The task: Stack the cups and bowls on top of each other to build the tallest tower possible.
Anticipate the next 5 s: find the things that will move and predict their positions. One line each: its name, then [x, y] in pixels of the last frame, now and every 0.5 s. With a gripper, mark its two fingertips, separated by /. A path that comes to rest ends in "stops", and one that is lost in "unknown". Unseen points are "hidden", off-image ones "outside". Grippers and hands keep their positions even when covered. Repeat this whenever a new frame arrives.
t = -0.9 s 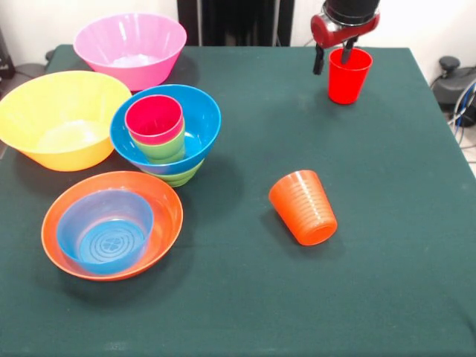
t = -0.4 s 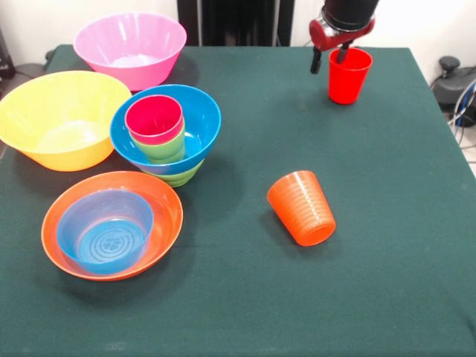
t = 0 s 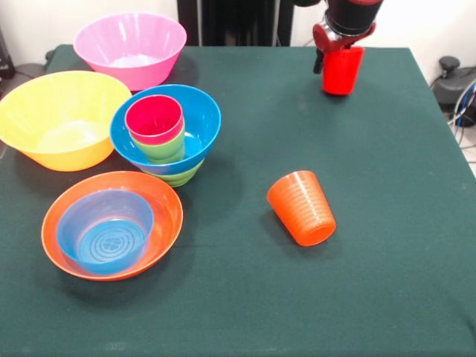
red cup: [341, 70] [345, 71] [349, 66] [350, 65] [337, 65] [301, 65] [262, 71] [228, 75] [213, 69] [233, 62] [277, 58]
large blue bowl: [166, 129] [166, 129] [166, 129] [166, 129] [166, 129] [166, 129] [166, 129] [156, 129] [149, 127] [159, 128] [165, 128]
pink cup: [156, 125] [156, 125] [156, 125] [156, 125] [156, 125] [156, 125] [156, 125] [141, 129] [121, 139] [134, 131] [141, 129]
green cup: [158, 135] [158, 135] [158, 135] [158, 135] [158, 135] [158, 135] [158, 135] [147, 138] [134, 142] [144, 138] [150, 137]
gripper: [342, 61]/[324, 69] [342, 65]/[325, 73] [335, 71]/[335, 71] [336, 73]/[336, 73] [325, 73]/[325, 73] [288, 73]/[288, 73] [248, 77]/[248, 77] [212, 86]/[212, 86] [194, 80]/[194, 80] [197, 69]/[197, 69] [252, 71]/[252, 71]

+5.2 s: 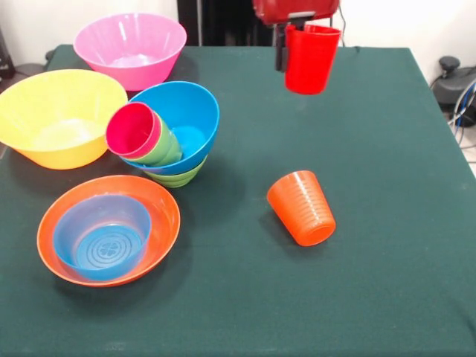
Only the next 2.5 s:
red cup: [310, 58] [302, 46] [263, 42] [198, 58] [155, 75] [129, 87]
gripper: [289, 69]/[289, 69] [287, 54]/[287, 54] [244, 47]/[244, 47] [168, 66]/[168, 66] [119, 89]/[119, 89] [104, 97]/[104, 97]

